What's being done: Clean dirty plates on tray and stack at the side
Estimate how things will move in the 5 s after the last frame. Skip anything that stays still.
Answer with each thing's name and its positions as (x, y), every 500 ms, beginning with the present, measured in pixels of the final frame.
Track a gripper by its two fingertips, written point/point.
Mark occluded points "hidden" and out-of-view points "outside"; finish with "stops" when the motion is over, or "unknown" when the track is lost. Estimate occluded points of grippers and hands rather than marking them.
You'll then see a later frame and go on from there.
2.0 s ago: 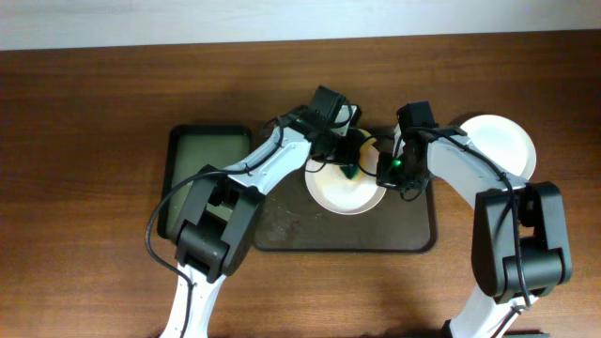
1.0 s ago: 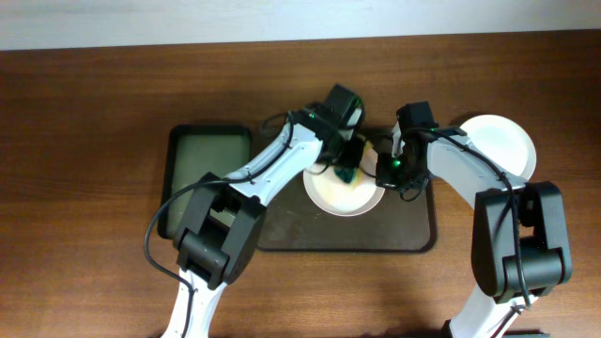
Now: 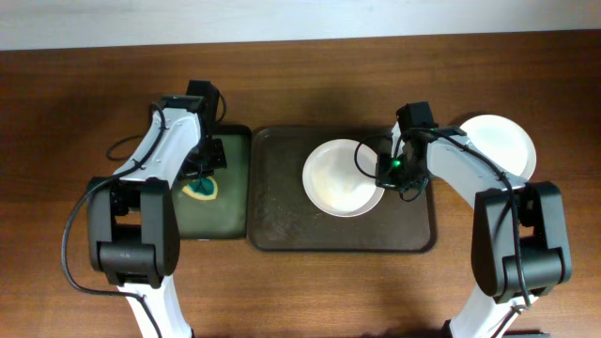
pale pink plate: (344, 177) (344, 177) (344, 177) (341, 178) (340, 180) (309, 157) (253, 159) (229, 164) (205, 170) (210, 160) (224, 154)
robot's left gripper: (202, 177)/(202, 177) (180, 183)/(223, 178) (132, 101)/(187, 88) stops
robot's right gripper: (382, 184)/(382, 184) (379, 183)/(385, 185) (378, 185)/(384, 186) (376, 185)/(378, 185) (380, 188)/(380, 188) (363, 154)/(363, 154) (276, 156)/(276, 156) (261, 144)/(261, 144) (238, 163)/(238, 163) (244, 152)/(244, 152) (263, 143)/(263, 143)

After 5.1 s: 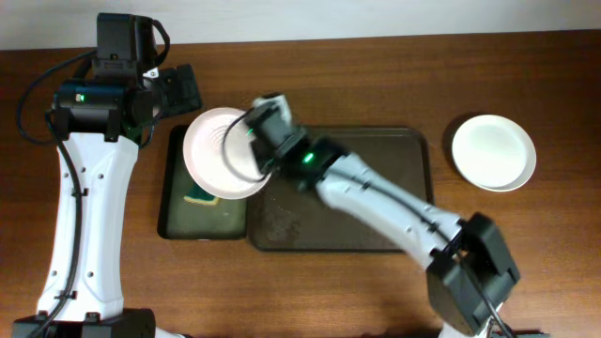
pale pink plate: (227, 153) (351, 138) (499, 146) (506, 150) (494, 152) stops
robot's right gripper: (271, 140)/(271, 140) (411, 136)/(411, 136) (534, 174)/(534, 175) (545, 177)/(545, 177) (509, 159)/(526, 176) (419, 156)/(453, 170) (396, 159)/(430, 169) (402, 147)/(439, 154) (383, 165)/(428, 143) (425, 215)/(495, 174) (402, 212)/(457, 186)

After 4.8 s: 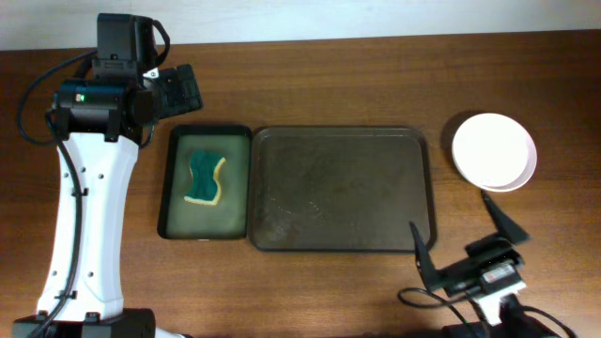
robot's left gripper: (132, 102)/(188, 88) (132, 102)/(188, 88) (132, 102)/(188, 88) (132, 102)/(188, 88) (133, 103)/(189, 90) (91, 199)/(160, 183) (103, 200)/(160, 186) (114, 201)/(167, 203) (139, 206)/(185, 199) (155, 216)/(205, 212) (155, 215)/(206, 213)
robot's right gripper: (413, 219)/(476, 189) (408, 206)/(458, 191) (407, 211)/(455, 198) stops

